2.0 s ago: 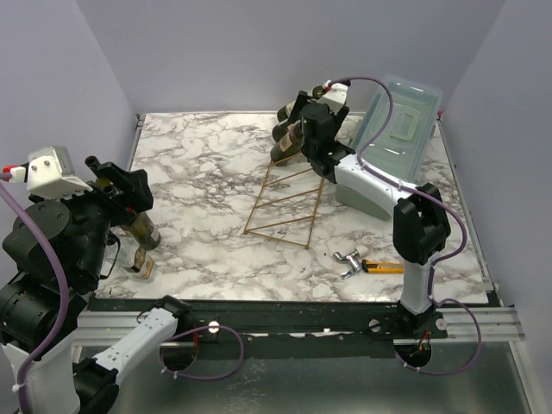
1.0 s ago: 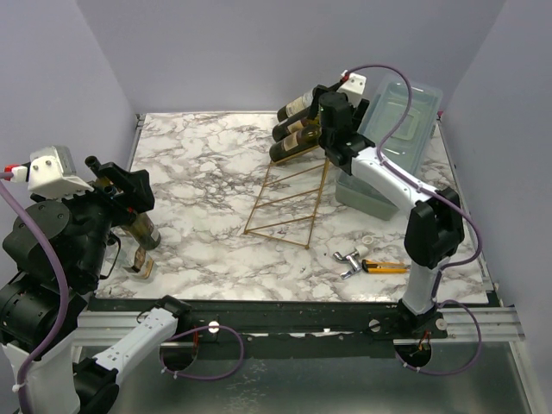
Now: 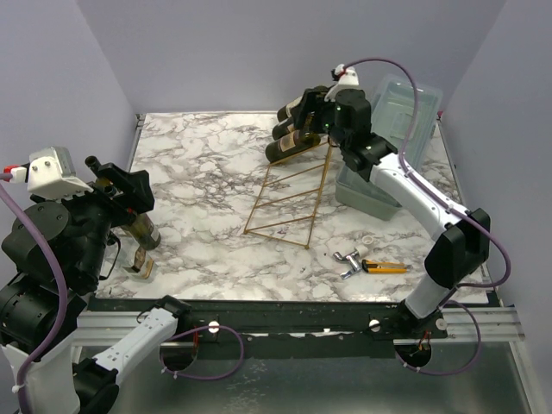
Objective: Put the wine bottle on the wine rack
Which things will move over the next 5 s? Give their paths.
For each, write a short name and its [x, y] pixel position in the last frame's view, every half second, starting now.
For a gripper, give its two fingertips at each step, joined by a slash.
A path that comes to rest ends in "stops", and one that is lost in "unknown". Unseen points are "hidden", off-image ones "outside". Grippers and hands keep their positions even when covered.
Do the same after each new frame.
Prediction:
clear glass bottle: [134, 257] [134, 257] [134, 257] [134, 257] [134, 257] [134, 257] [134, 257] [134, 257] [134, 257] [137, 257] [154, 251]
robot's left gripper: [105, 184]/[145, 171] [94, 190]/[135, 176] [96, 200]/[137, 186] [120, 197]/[162, 184] [80, 226]/[119, 201] [89, 236]/[120, 205] [87, 245]/[113, 213] [84, 257]/[106, 228] [91, 244]/[103, 229] [102, 240]/[110, 231] [120, 228]/[129, 221]
robot's right gripper: [290, 112]/[315, 112] [195, 175]/[218, 159] [150, 223]/[171, 202] [191, 221]/[214, 201] [212, 233]/[234, 211] [220, 233]/[242, 211] stops

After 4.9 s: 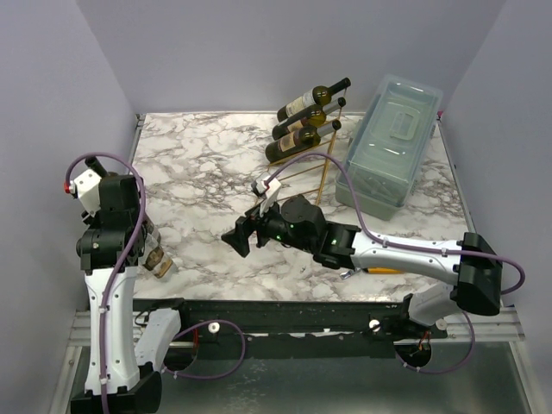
clear glass bottle: [151, 254] [178, 234] [196, 233] [198, 231] [200, 234] [208, 235] [213, 235] [215, 236] [219, 239] [221, 243] [221, 245]
robot's left gripper: [116, 230]/[125, 223] [152, 205]/[162, 202] [178, 201]/[187, 199] [181, 198]/[190, 197] [188, 200]/[197, 201] [199, 201]/[207, 202] [202, 200]/[210, 202] [204, 201]/[212, 202] [208, 204]/[218, 206] [207, 200]/[227, 205] [204, 191]/[227, 197]
robot's right gripper: [223, 235]/[245, 214] [214, 223]/[234, 204] [196, 229]/[210, 204] [195, 227]/[210, 203] [205, 228]/[223, 206] [204, 231]/[219, 207] [204, 237]/[218, 212] [205, 235]/[220, 210] [209, 236]/[225, 212] stops

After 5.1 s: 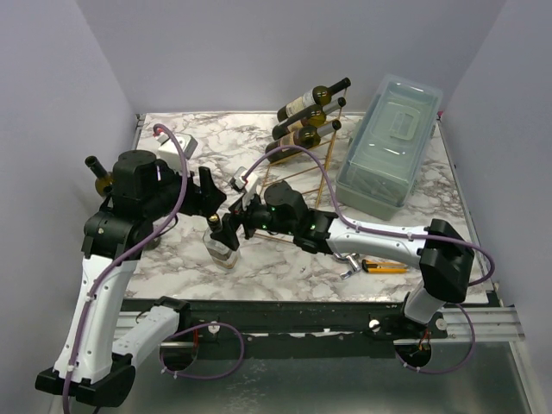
clear glass bottle: [221, 245] [221, 245] [221, 245] [221, 245] [220, 238] [225, 203] [259, 156] [270, 143] [279, 153] [284, 158] [286, 159]
robot's left gripper: [203, 189]/[226, 196] [153, 173]/[188, 171] [134, 176]/[171, 170] [130, 177]/[167, 170] [127, 178]/[165, 170] [108, 184]/[149, 174] stops
robot's right gripper: [211, 236]/[228, 211] [200, 230]/[219, 207] [196, 228]/[219, 208] [203, 222]/[212, 214] [204, 208]/[213, 204] [224, 167]/[234, 166] [272, 122]/[281, 125] [290, 113]/[298, 117] [301, 123]/[309, 128] [307, 131]/[314, 136] [312, 135]/[318, 141]

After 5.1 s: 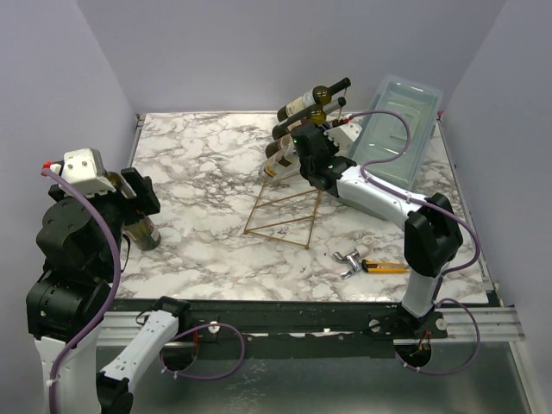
robot's left gripper: [107, 186]/[149, 177] [111, 186]/[152, 177] [114, 186]/[155, 177] [116, 185]/[156, 176] [121, 184]/[160, 174] [103, 192]/[142, 174] [88, 200]/[120, 178] [96, 201]/[120, 182] [98, 197]/[111, 186] [100, 199]/[114, 188] [109, 193]/[118, 187]
robot's right gripper: [311, 135]/[319, 143] [307, 131]/[324, 145] [308, 132]/[328, 144] [312, 126]/[334, 136] [307, 123]/[332, 128] [277, 171]/[298, 165] [289, 179]/[308, 169] [287, 186]/[304, 175] [285, 187]/[303, 177] stops

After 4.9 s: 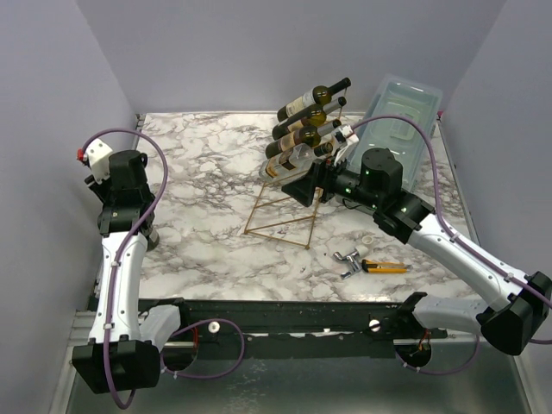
green wine bottle with silver neck: [136, 225] [164, 208] [196, 186] [232, 175] [254, 169] [268, 174] hidden hidden [286, 185] stops
robot's left gripper: [106, 195]/[114, 189] [134, 177]/[144, 173] [177, 147]/[187, 146] [226, 137]/[235, 139] [253, 133]/[262, 136] [278, 141]/[286, 146] [294, 151]/[301, 157] [304, 157]/[310, 164] [310, 170]/[319, 181] [305, 170]/[319, 185] [295, 160]/[318, 183]
robot's right gripper: [283, 187]/[301, 178] [277, 184]/[295, 176] [276, 171]/[297, 165] [334, 148]/[361, 151] [351, 150]/[379, 155] [356, 154]/[384, 159] [361, 157]/[389, 162] stops

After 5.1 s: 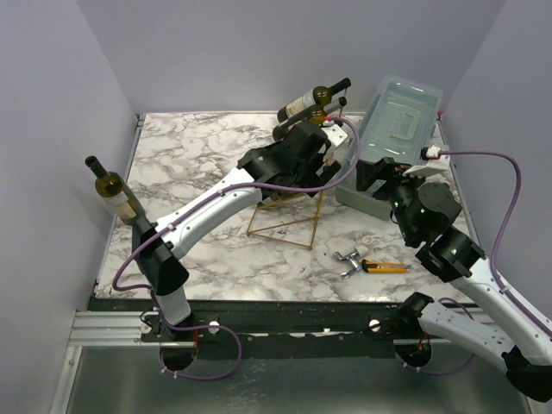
green wine bottle with black neck: [117, 195] [117, 195] [117, 195] [117, 195] [117, 195] [118, 195] [121, 195] [170, 186] [224, 183] [254, 197] [266, 199]
robot's left gripper: [291, 157]/[315, 180] [191, 137]/[227, 142] [108, 150]/[143, 137] [70, 156]/[100, 134] [64, 167]/[86, 146] [82, 173]/[96, 161] [91, 167]/[98, 161] [139, 151]/[148, 148] [224, 144]/[234, 145] [255, 158]/[264, 162] [274, 168]/[282, 174]
robot's right gripper: [359, 159]/[387, 164] [354, 161]/[381, 164] [348, 160]/[375, 164] [341, 153]/[368, 155] [338, 151]/[365, 153] [337, 151]/[365, 153] [338, 151]/[365, 153] [339, 154]/[366, 156] [340, 158]/[366, 160] [342, 158]/[372, 161] [345, 159]/[374, 161]

